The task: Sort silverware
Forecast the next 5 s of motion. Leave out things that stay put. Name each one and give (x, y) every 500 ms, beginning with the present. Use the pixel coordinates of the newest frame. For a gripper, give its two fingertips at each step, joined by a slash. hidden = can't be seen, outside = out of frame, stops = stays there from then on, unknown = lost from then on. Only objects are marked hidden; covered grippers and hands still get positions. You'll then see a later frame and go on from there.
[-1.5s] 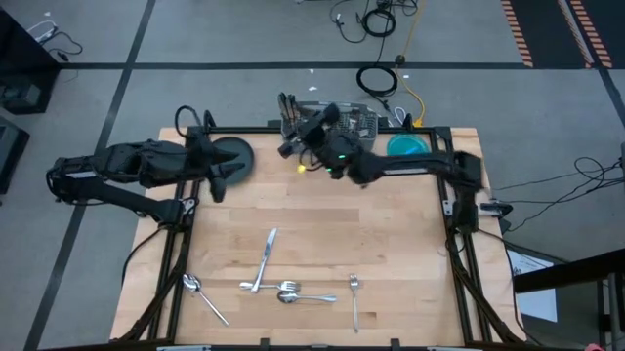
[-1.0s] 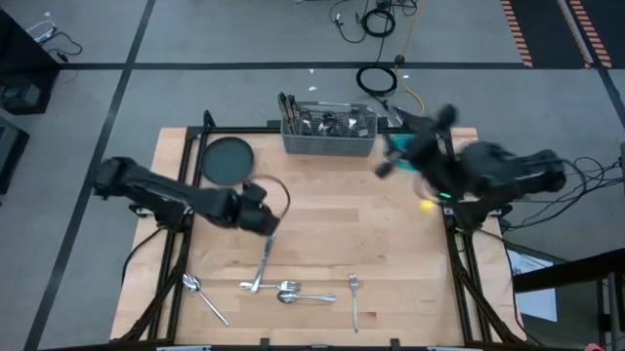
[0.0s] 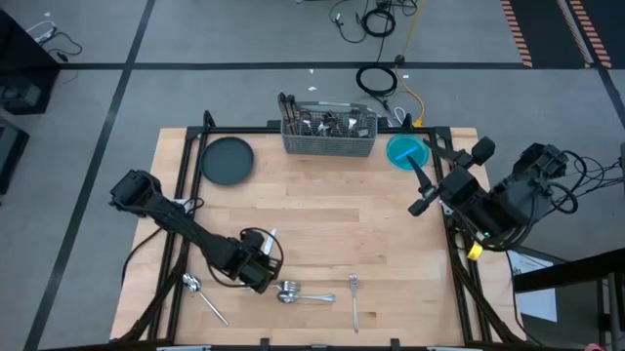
silver table knife: (265, 260) (267, 255) (269, 249) (271, 244) (282, 182) (292, 120) (285, 98) (288, 100) (291, 106) (287, 112) (286, 114)
robot's left gripper: (258, 259)/(266, 262) (261, 264)/(269, 267) (262, 264)/(264, 265) (267, 248)/(269, 249) (276, 203)/(278, 203) (295, 126)/(297, 127) (283, 95)/(285, 96) (294, 106)/(295, 107) (295, 113)/(296, 114) (297, 125)/(299, 125) (298, 128)/(300, 129)
robot's right gripper: (408, 155)/(422, 141) (408, 157)/(423, 144) (409, 162)/(423, 148) (412, 171)/(425, 156) (415, 178)/(427, 163) (414, 192)/(425, 177) (417, 198)/(426, 182) stops

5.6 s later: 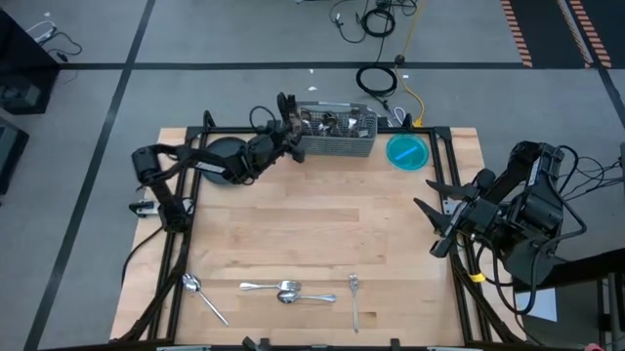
silver spoon: (205, 298) (205, 298) (205, 298) (205, 298) (205, 298) (205, 298) (205, 297) (210, 297) (238, 283) (282, 261) (307, 238)
robot's left gripper: (294, 125)/(304, 131) (273, 110)/(284, 118) (256, 158)/(263, 169) (247, 235)/(243, 251) (215, 278)/(208, 293) (205, 290)/(199, 305) (207, 285)/(200, 299) (208, 291)/(207, 292) (212, 295)/(212, 296) (264, 273)/(264, 273) (328, 232)/(328, 232)
robot's right gripper: (416, 197)/(426, 182) (416, 198)/(426, 182) (414, 202)/(423, 187) (414, 203)/(423, 187) (414, 203)/(423, 187) (414, 203)/(423, 187) (415, 202)/(423, 187) (415, 202)/(423, 187) (415, 202)/(423, 186) (415, 202)/(423, 186) (408, 208)/(416, 192)

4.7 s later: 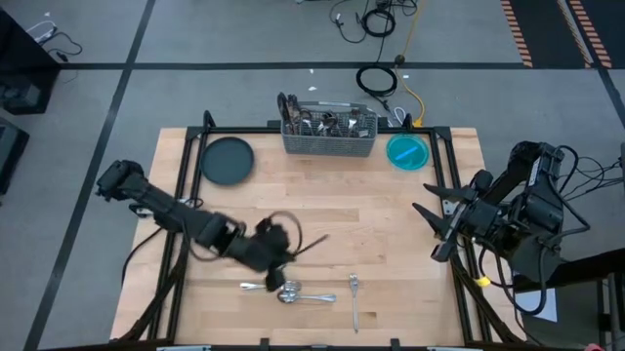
silver spoon: (300, 252) (312, 229) (325, 207) (328, 207) (331, 210) (333, 210) (334, 209) (335, 212) (361, 204) (411, 175) (419, 166)
robot's left gripper: (294, 259)/(294, 259) (332, 217)/(332, 218) (330, 205)/(330, 205) (328, 212)/(328, 212) (333, 216)/(333, 216) (333, 215)/(333, 215) (334, 210)/(335, 209) (335, 197)/(337, 195) (331, 156)/(332, 157) (283, 118)/(280, 126) (247, 120)/(246, 131)
robot's right gripper: (414, 202)/(423, 186) (387, 219)/(393, 203) (353, 224)/(354, 214) (345, 219)/(345, 209) (339, 210)/(339, 199) (336, 200)/(336, 195) (337, 195)/(337, 195) (333, 199)/(333, 199) (350, 193)/(350, 193) (406, 154)/(407, 154) (411, 161)/(411, 160)

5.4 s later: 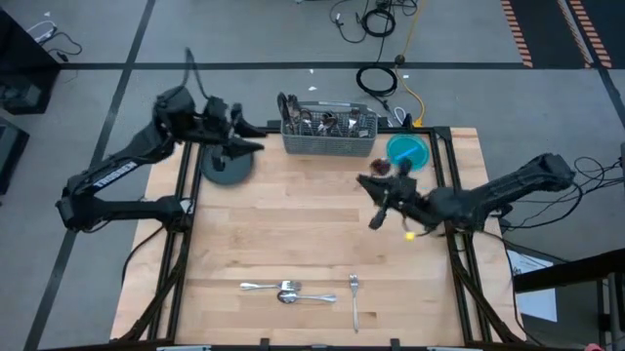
silver spoon: (377, 176) (352, 123) (339, 114) (328, 117) (324, 118) (326, 117) (324, 117) (324, 120) (325, 124) stops
robot's left gripper: (265, 134)/(262, 146) (270, 147)/(266, 157) (272, 158)/(270, 164) (273, 155)/(271, 162) (273, 155)/(271, 162) (273, 157)/(272, 163) (273, 158)/(272, 164) (273, 158)/(272, 164) (274, 155)/(273, 161) (271, 164)/(271, 170) (260, 208)/(258, 216)
robot's right gripper: (361, 176)/(361, 176) (344, 121)/(344, 121) (300, 121)/(300, 121) (311, 117)/(311, 117) (313, 122)/(313, 122) (315, 122)/(315, 122) (311, 129)/(311, 129) (310, 132)/(312, 131) (303, 128)/(313, 123) (322, 98)/(335, 90) (348, 113)/(360, 102)

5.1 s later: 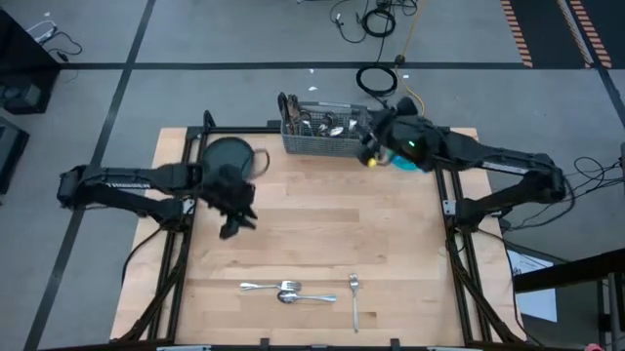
silver fork: (270, 286) (270, 286) (270, 286) (270, 286) (284, 251) (299, 196) (314, 113) (349, 109) (351, 108) (352, 111) (353, 119)
robot's left gripper: (257, 218)/(255, 226) (264, 254)/(262, 263) (274, 277)/(272, 287) (280, 281)/(279, 290) (291, 268)/(291, 269) (318, 194)/(318, 195) (320, 110)/(322, 111) (355, 100)/(357, 101) (353, 98)/(355, 99) (352, 104)/(354, 104) (352, 105)/(363, 110)
robot's right gripper: (354, 122)/(366, 110) (361, 146)/(372, 133) (362, 160)/(371, 146) (364, 163)/(372, 149) (363, 173)/(370, 160) (397, 191)/(398, 176) (394, 235)/(395, 219) (399, 244)/(401, 229) (395, 250)/(397, 235) (395, 250)/(397, 235) (397, 255)/(399, 240)

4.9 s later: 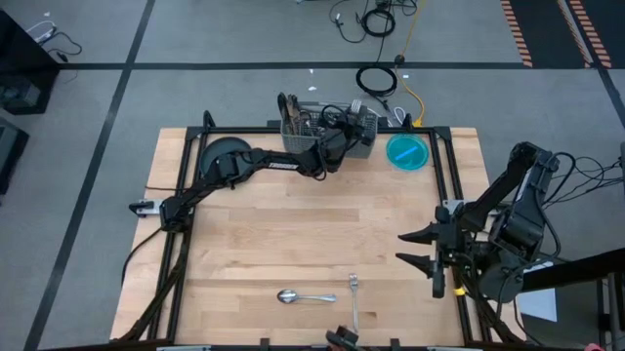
robot's left gripper: (352, 105)/(361, 109) (352, 97)/(366, 104) (343, 101)/(352, 117) (299, 220)/(293, 238) (299, 265)/(294, 282) (307, 292)/(300, 308) (307, 292)/(302, 307) (300, 293)/(299, 296) (293, 290)/(293, 291) (279, 253)/(279, 253) (286, 237)/(286, 237)
robot's right gripper: (396, 254)/(398, 238) (397, 255)/(399, 240) (401, 260)/(402, 244) (401, 261)/(402, 245) (401, 262)/(402, 246) (401, 262)/(402, 246) (402, 264)/(402, 248) (404, 270)/(403, 254) (404, 271)/(404, 254) (404, 268)/(404, 252) (392, 253)/(396, 239)

